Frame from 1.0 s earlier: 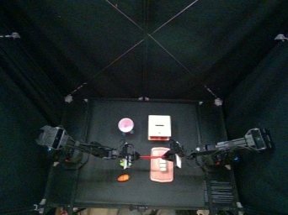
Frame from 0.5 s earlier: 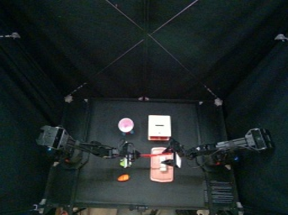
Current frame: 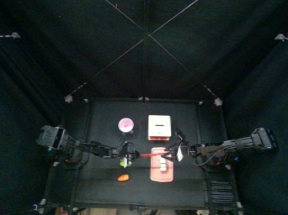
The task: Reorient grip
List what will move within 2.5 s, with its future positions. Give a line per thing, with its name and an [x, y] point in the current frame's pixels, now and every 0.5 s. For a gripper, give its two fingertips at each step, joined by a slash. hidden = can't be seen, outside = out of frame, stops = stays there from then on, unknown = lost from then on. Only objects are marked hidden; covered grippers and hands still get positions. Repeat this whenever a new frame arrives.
right gripper: [164, 150]/[161, 156] [172, 147]/[175, 151] [168, 148]/[172, 151] [163, 147]/[166, 157] [165, 151]/[167, 162] [166, 156]/[167, 158]

